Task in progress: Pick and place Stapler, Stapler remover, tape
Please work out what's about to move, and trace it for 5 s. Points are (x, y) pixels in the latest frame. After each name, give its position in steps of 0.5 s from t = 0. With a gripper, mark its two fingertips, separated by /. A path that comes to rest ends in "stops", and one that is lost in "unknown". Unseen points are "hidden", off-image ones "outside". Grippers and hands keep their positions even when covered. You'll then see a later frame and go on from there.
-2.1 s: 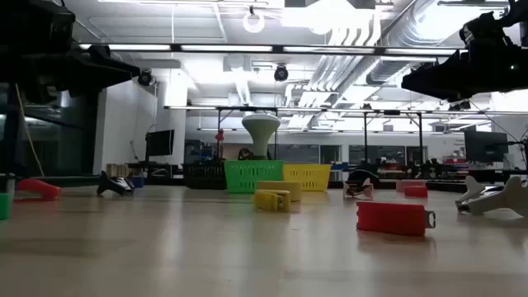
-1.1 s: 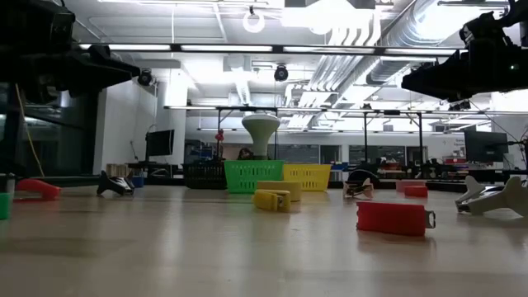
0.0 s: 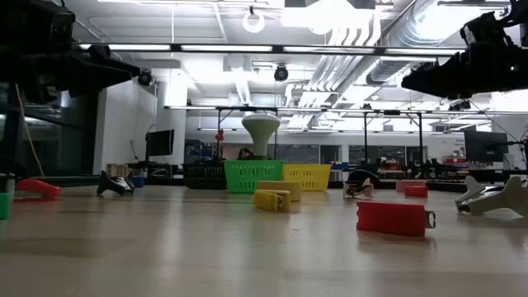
pink tape roll: (411, 186) (411, 186) (411, 186) (411, 186) (411, 186) (411, 186) (411, 186) (411, 186) (411, 186) (397, 181) (379, 175)
robot's right gripper: (402, 84)/(401, 86) (401, 88)/(407, 95) (416, 87)/(431, 90) (402, 114)/(417, 115) (401, 150)/(417, 147) (398, 170)/(412, 166) (397, 185)/(411, 181) (392, 186)/(407, 183) (393, 187)/(407, 184) (400, 186)/(406, 185) (397, 184)/(399, 184)

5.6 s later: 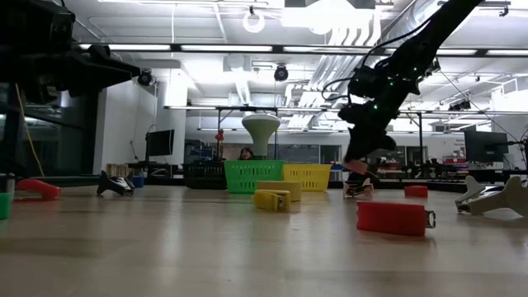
pink tape roll: (357, 167) (341, 154) (325, 141) (312, 144) (306, 159) (304, 172) hidden hidden hidden hidden hidden
robot's right gripper: (347, 161)/(348, 162) (323, 140)/(324, 141) (313, 128)/(314, 129) (304, 144)/(305, 144) (303, 159)/(304, 159) (304, 171)/(305, 171) (304, 171)/(306, 170) (306, 157)/(309, 156) (335, 129)/(339, 131) (373, 157)/(376, 159) (371, 152)/(375, 156)

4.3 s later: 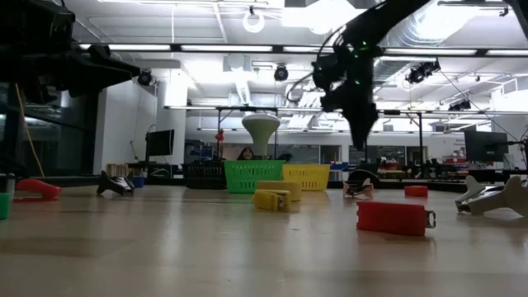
yellow tape roll: (279, 191) (279, 191) (279, 191) (279, 191) (279, 191) (279, 191) (279, 191) (280, 191) (285, 191) (300, 175) (314, 160)
robot's right gripper: (361, 147)/(364, 149) (380, 155)/(384, 158) (361, 153)/(364, 156) (341, 143)/(346, 147) (316, 154)/(322, 157) (295, 162)/(301, 165) (292, 176)/(301, 177) (287, 187)/(298, 188) (291, 190)/(295, 190) (296, 187)/(297, 187) (324, 146)/(325, 146)

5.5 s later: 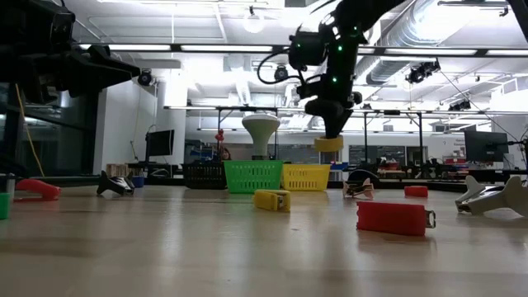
yellow tape roll: (328, 144) (312, 145) (308, 161) (307, 167) hidden hidden hidden hidden hidden hidden hidden
robot's right gripper: (332, 141)/(333, 140) (317, 145)/(319, 145) (314, 162)/(316, 162) (312, 167)/(315, 167) (310, 167)/(317, 168) (311, 163)/(321, 163) (328, 151)/(336, 149) (352, 150)/(359, 148) (372, 143)/(376, 143) (431, 122)/(422, 125) (523, 109)/(498, 115)

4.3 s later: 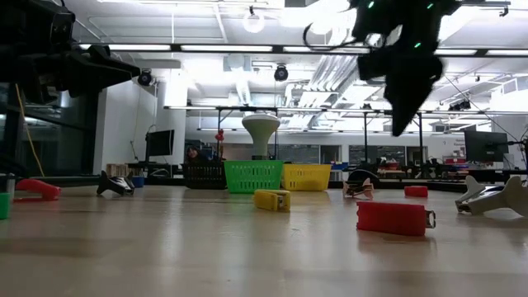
dark blue tape roll: hidden hidden hidden hidden hidden hidden hidden (464, 140) (360, 129) (334, 134) (321, 142)
robot's right gripper: (400, 133)/(397, 135) (485, 113)/(466, 118) outside outside outside outside outside (454, 144)/(452, 144) (351, 122)/(351, 122) (335, 132)/(336, 132) (325, 141)/(326, 141)

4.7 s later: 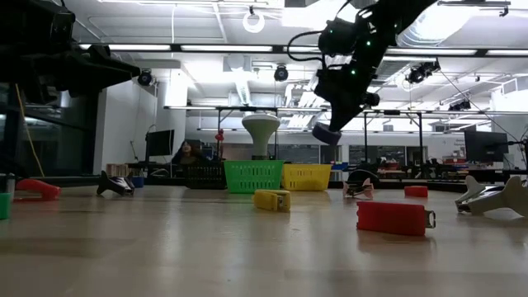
dark blue tape roll: (327, 134) (317, 147) (308, 160) hidden hidden hidden hidden hidden hidden hidden hidden
robot's right gripper: (333, 132)/(334, 132) (319, 143)/(320, 144) (312, 157)/(314, 158) (312, 166)/(313, 166) (312, 166)/(317, 167) (326, 149)/(332, 150) (371, 152)/(378, 151) (404, 176)/(419, 172) (409, 180)/(428, 176) (414, 188)/(433, 183) (415, 191)/(435, 186)

